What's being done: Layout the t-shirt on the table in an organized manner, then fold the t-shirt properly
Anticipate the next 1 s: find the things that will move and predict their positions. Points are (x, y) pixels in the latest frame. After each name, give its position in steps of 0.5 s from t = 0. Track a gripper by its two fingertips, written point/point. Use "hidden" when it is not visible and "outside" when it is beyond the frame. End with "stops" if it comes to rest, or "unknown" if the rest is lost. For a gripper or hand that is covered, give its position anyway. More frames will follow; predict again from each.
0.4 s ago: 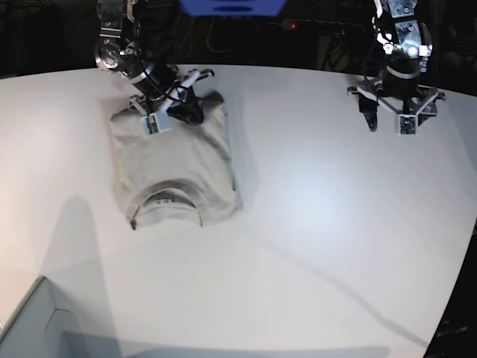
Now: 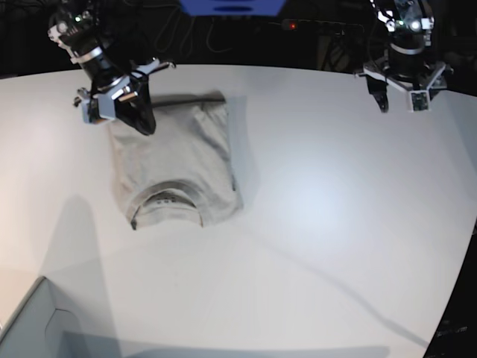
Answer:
robot's left gripper: (419, 104)/(387, 107) (365, 2)/(365, 2) (316, 2)/(316, 2)
robot's right gripper: (152, 129)/(150, 129) (134, 24)/(133, 24) (159, 4)/(159, 3)

